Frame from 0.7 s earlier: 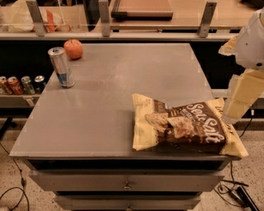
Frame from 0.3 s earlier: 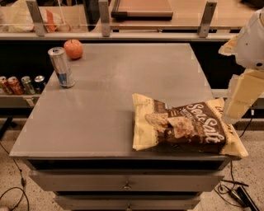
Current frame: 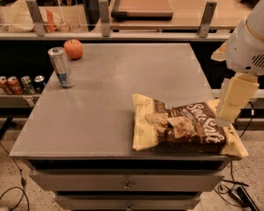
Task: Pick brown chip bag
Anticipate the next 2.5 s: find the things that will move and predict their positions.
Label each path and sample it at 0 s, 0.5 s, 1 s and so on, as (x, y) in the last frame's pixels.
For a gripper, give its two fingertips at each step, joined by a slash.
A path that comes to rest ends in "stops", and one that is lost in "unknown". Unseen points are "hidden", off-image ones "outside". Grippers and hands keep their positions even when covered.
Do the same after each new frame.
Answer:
brown chip bag: (186, 126) (186, 126) (186, 126) (186, 126) (187, 125) (189, 115)
robot gripper: (222, 124)/(213, 57) (205, 134)/(197, 74) (190, 142)/(185, 93) (186, 139)/(183, 104) (184, 136)/(183, 112) (187, 120)/(187, 105)

